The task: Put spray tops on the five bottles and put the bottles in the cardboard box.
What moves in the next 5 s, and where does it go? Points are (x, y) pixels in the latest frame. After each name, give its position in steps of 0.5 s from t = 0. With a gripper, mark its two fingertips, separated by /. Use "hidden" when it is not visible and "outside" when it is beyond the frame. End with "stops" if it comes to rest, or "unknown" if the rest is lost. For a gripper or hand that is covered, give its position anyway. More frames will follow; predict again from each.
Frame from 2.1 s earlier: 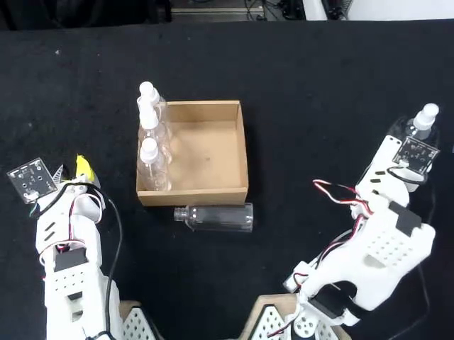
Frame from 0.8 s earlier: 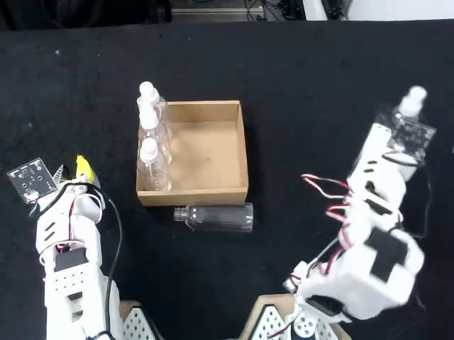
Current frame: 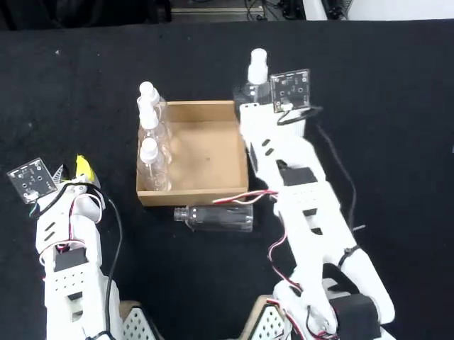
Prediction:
clear bottle with white spray top: (257, 90) (222, 89) (219, 110) (215, 114) (214, 115) (214, 115) (214, 116) (215, 117) stops
right gripper: (237, 86)/(274, 82) (205, 78)/(242, 73) (201, 102)/(233, 96) (197, 106)/(228, 100) (196, 105)/(226, 98) (195, 105)/(224, 96) (194, 105)/(225, 95) (195, 108)/(233, 96) (197, 110)/(239, 98) (199, 109)/(243, 98) (204, 114)/(248, 100)

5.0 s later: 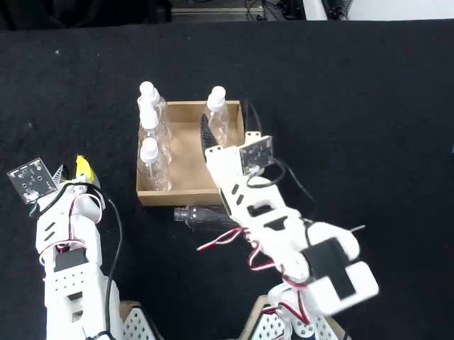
clear open-necked bottle: (215, 217) (215, 217) (215, 217) (215, 217) hidden hidden hidden hidden (224, 238) stops
left gripper: (63, 164)/(79, 155) (63, 164)/(79, 155) (63, 164)/(79, 155) (63, 164)/(79, 155) (45, 171)/(59, 161) (18, 187)/(28, 171) (15, 189)/(24, 174) (15, 189)/(25, 173) stops
right gripper: (204, 114)/(248, 100) (207, 108)/(253, 93) (228, 158)/(274, 150) (240, 202)/(270, 178) (207, 237)/(218, 201) (200, 235)/(207, 203) (198, 235)/(205, 205) (210, 238)/(219, 210) (258, 243)/(268, 215) (314, 244)/(321, 219) (319, 240)/(325, 219)

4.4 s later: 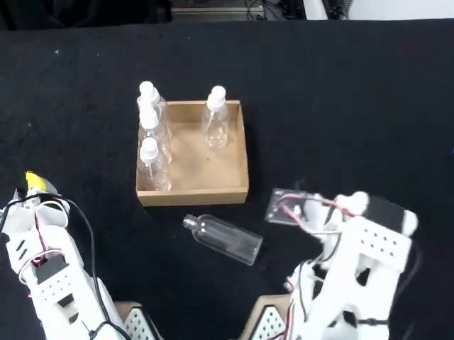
right gripper: (313, 245)/(321, 219) (318, 241)/(324, 219) (323, 236)/(328, 219) (326, 228)/(332, 212) (329, 219)/(337, 204) (328, 214)/(337, 199) (306, 223)/(316, 210) (285, 231)/(295, 220) (291, 193)/(302, 183) (196, 203)/(206, 189) (135, 215)/(144, 200)

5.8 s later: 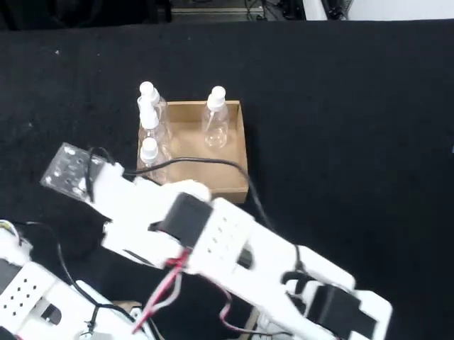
white spray top with tube: hidden (147, 244) (147, 244) (132, 241) (117, 237) (113, 236) (114, 231) (103, 237) (89, 246) (65, 244) (60, 240)
left gripper: outside (74, 229)/(91, 220) (105, 231)/(121, 221) (84, 228)/(98, 217) (62, 225)/(76, 213) (66, 224)/(77, 210) (72, 226)/(79, 213) (66, 226)/(74, 214) (58, 227)/(66, 214) (21, 229)/(28, 215) (16, 231)/(22, 211)
right gripper: (113, 233)/(123, 215) (189, 240)/(199, 215) (247, 232)/(265, 205) (241, 235)/(262, 209) (236, 238)/(258, 212) stops

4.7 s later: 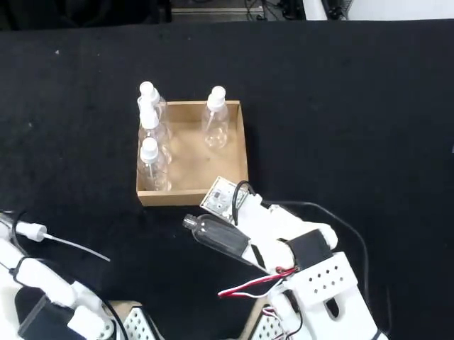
white spray top with tube: (60, 240) (60, 240) (59, 243) (58, 254) hidden hidden hidden hidden hidden hidden hidden
left gripper: (6, 232)/(12, 216) (23, 230)/(29, 208) (33, 233)/(40, 213) (31, 227)/(38, 216) (12, 221)/(20, 209) (15, 223)/(23, 212) (13, 224)/(21, 214) (9, 226)/(17, 215) (0, 222)/(6, 212) stops
right gripper: (235, 239)/(258, 212) (235, 239)/(258, 213) (235, 239)/(258, 213) (235, 239)/(258, 213) (235, 239)/(258, 213) (235, 239)/(258, 213) (235, 239)/(258, 213) (235, 239)/(258, 213) (236, 246)/(255, 217) (215, 246)/(232, 218) (216, 250)/(231, 223)

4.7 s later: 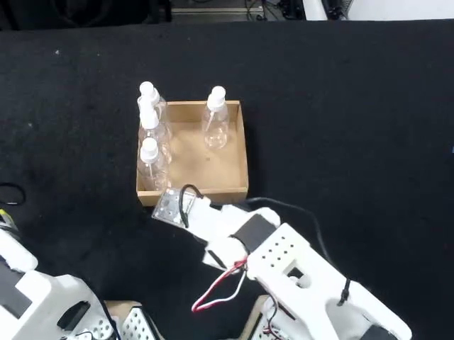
clear open-necked bottle: hidden hidden (240, 245) hidden hidden hidden hidden (376, 230) (329, 174) (280, 150) (238, 147)
white spray top with tube: hidden hidden hidden hidden hidden hidden hidden hidden (47, 166) (91, 129) (153, 81)
left gripper: (0, 223)/(6, 212) (0, 223)/(6, 212) (0, 222)/(6, 212) (1, 220)/(7, 209) (1, 218)/(7, 208) (1, 218)/(7, 208) (2, 214)/(9, 203) (4, 209)/(11, 198) (23, 145)/(34, 137) (74, 93)/(94, 91) (137, 54)/(167, 57)
right gripper: (206, 246)/(222, 219) (223, 252)/(236, 226) (260, 255)/(274, 231) (329, 254)/(349, 234) (371, 248)/(394, 229) (373, 233)/(397, 215) (369, 233)/(394, 215) (365, 237)/(389, 219) (314, 169)/(348, 161) (260, 144)/(299, 136) (212, 143)/(253, 131)

